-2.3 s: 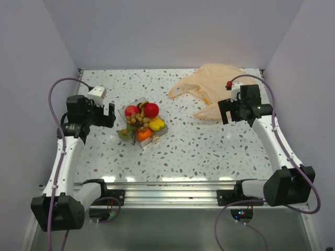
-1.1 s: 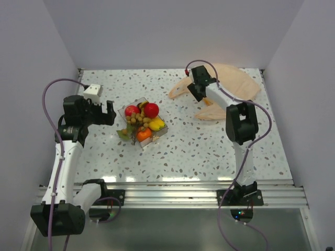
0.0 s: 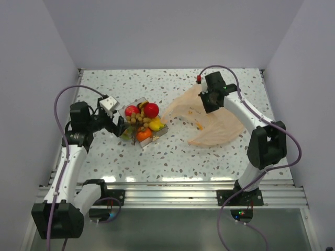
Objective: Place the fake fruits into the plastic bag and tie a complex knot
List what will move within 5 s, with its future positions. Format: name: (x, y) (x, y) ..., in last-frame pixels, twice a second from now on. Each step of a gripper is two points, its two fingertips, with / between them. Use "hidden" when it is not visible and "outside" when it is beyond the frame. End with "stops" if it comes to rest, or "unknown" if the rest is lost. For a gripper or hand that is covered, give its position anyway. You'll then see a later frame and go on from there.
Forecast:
translucent peach plastic bag: (211, 116) (213, 120) (213, 119) (213, 119) (213, 119) (211, 120) (205, 118) (200, 121) (202, 124) (210, 124) (214, 125)
deep red apple: (151, 110) (151, 110) (151, 110) (152, 111) (152, 110) (153, 103) (168, 108) (180, 110) hidden (233, 136) (235, 137)
robot's left gripper: (117, 111)/(130, 124) (137, 101)/(145, 117) (151, 100)/(152, 117) (153, 103)/(153, 119) (153, 105)/(154, 119) (151, 93)/(153, 109) (171, 109)/(173, 125) (179, 103)/(185, 116) (180, 100)/(189, 115) (156, 93)/(167, 110) (127, 115)/(139, 126)
robot's right gripper: (207, 111)/(207, 111) (205, 117)/(205, 117) (205, 115)/(205, 115) (205, 115)/(205, 115) (203, 115)/(203, 115) (203, 116)/(203, 116) (196, 109)/(196, 109) (193, 111)/(193, 111) (196, 110)/(196, 110) (201, 118)/(201, 118) (204, 119)/(204, 119)

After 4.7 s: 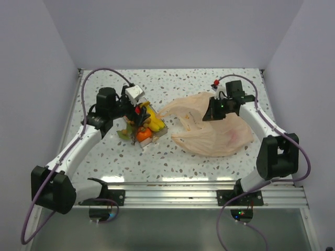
deep red apple: (233, 136) (236, 138) (236, 138) (236, 138) (236, 137) (237, 137) (238, 136) (238, 134) (238, 130) (237, 125) (238, 123)
tan longan bunch with leaves: (135, 124) (135, 124) (135, 124) (136, 124) (145, 122) (165, 119) (180, 115) (186, 112) (187, 113) (188, 114) (190, 120)
robot's left gripper: (138, 102)/(150, 115) (124, 122)/(136, 131) (125, 132)/(138, 139) (132, 133)/(142, 139) (137, 130)/(138, 130) (155, 114)/(155, 114) (179, 107)/(179, 107) (181, 99)/(181, 99) (182, 99)/(182, 99) (183, 109)/(183, 109) (184, 117)/(184, 117)
robot's right gripper: (203, 120)/(203, 120) (205, 118)/(205, 118) (205, 118)/(205, 118) (206, 118)/(206, 118) (206, 117)/(206, 117) (206, 114)/(206, 114) (205, 116)/(205, 116) (203, 118)/(203, 118) (196, 110)/(196, 110) (201, 109)/(201, 109) (201, 114)/(201, 114)

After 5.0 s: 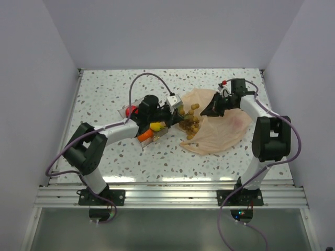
translucent peach plastic bag: (214, 122) (215, 121) (218, 120) (219, 121) (220, 123) (220, 125) (221, 127) (221, 129) stops
deep red apple: (238, 123) (239, 121) (236, 126) (234, 129) (232, 131) (231, 134) (231, 133) stops
tan longan bunch with leaves: (190, 121) (192, 122) (196, 114) (196, 114) (195, 114) (195, 114) (194, 117) (194, 119) (194, 119) (195, 121) (196, 123)
robot's left gripper: (184, 119)/(184, 119) (182, 124)/(182, 124) (192, 110)/(192, 110) (190, 122)/(190, 122) (197, 105)/(202, 112) (183, 116)/(186, 131) (184, 149)/(184, 149) (181, 158)/(178, 170) (172, 132)/(172, 141) (185, 126)/(184, 132) (198, 134)/(195, 140)
robot's right gripper: (201, 114)/(201, 114) (202, 112)/(202, 112) (203, 111)/(203, 111) (203, 109)/(203, 109) (203, 111)/(203, 111) (205, 115)/(205, 115) (206, 120)/(206, 120) (206, 122)/(206, 122) (204, 118)/(204, 118) (206, 122)/(206, 122) (208, 127)/(208, 127)

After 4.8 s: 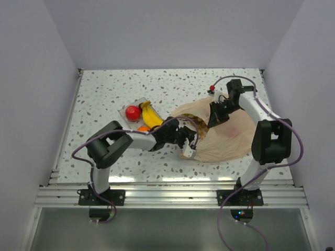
robot's left gripper: (196, 132)/(193, 138) (202, 134)/(200, 137) (195, 132)/(195, 132) (191, 127)/(190, 130) (194, 129)/(193, 133) (198, 127)/(198, 129) (198, 129)/(198, 129) (197, 129)/(197, 129) (193, 127)/(193, 132) (197, 124)/(196, 129) (204, 125)/(204, 125)

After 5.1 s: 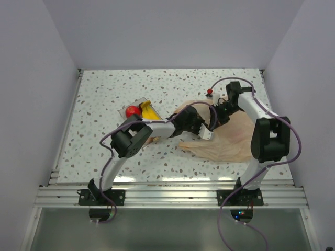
translucent peach plastic bag: (222, 131) (224, 130) (225, 130) (226, 128) (227, 129) (228, 129) (228, 129) (227, 128) (227, 128) (228, 127) (227, 125)
yellow banana bunch: (152, 118) (152, 118) (152, 118) (152, 118) (152, 118) (152, 117) (158, 118) (172, 120) (187, 123) (200, 125) (205, 127)
robot's left gripper: (204, 125)/(204, 125) (193, 109)/(193, 109) (192, 125)/(193, 131) (191, 155)/(190, 163) (143, 104)/(153, 115) (139, 92)/(148, 101) (145, 100)/(145, 100) (161, 92)/(161, 92) (177, 111)/(178, 111) (186, 115)/(186, 115) (197, 113)/(197, 113)
robot's right gripper: (210, 129)/(210, 129) (213, 120)/(213, 120) (213, 123)/(213, 123) (212, 121)/(212, 121) (213, 128)/(213, 128) (214, 127)/(214, 127) (214, 126)/(214, 126) (212, 123)/(212, 123) stops

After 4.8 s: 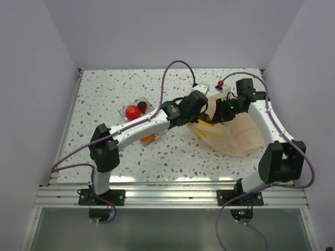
translucent peach plastic bag: (228, 126) (226, 123) (224, 124) (223, 126) (224, 127) (225, 129) (225, 131) (224, 134) stops
deep red apple: (240, 134) (240, 132) hidden hidden (224, 150) (225, 149) stops
yellow banana bunch: (206, 127) (203, 127) (201, 121) (204, 122) (218, 129) (227, 135) (228, 136) stops
lighter red apple: (132, 112) (132, 112) (132, 112) (132, 112) (132, 112) (132, 112) (132, 112) (132, 112) (133, 113) (136, 115) (139, 114)
robot's left gripper: (194, 114)/(194, 114) (190, 115)/(190, 115) (185, 110)/(185, 110) (192, 102)/(192, 102) (198, 117)/(205, 117) (193, 123)/(202, 131) (157, 105)/(168, 119) (136, 100)/(146, 112) (129, 103)/(140, 114) (129, 110)/(140, 120) (132, 113)/(142, 123)
robot's right gripper: (212, 122)/(212, 122) (211, 121)/(211, 121) (208, 118)/(208, 118) (201, 116)/(201, 116) (214, 114)/(214, 114) (220, 122)/(220, 122) (209, 131)/(209, 131) stops

